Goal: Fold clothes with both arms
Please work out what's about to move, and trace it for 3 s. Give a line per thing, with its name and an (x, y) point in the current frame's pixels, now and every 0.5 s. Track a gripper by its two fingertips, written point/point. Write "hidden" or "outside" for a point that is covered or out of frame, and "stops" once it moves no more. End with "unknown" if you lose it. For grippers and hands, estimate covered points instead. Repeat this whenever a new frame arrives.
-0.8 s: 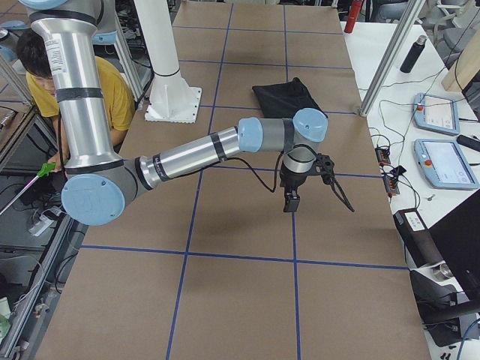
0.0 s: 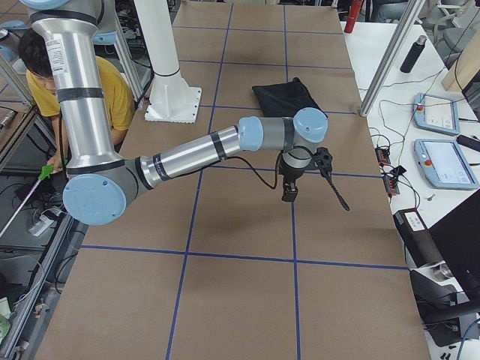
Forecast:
robot's right gripper: (281, 175)/(285, 199) (283, 179)/(289, 203) (284, 185)/(290, 208) (285, 184)/(291, 207) (282, 183)/(287, 206) (282, 185)/(287, 208) (281, 189)/(286, 212)

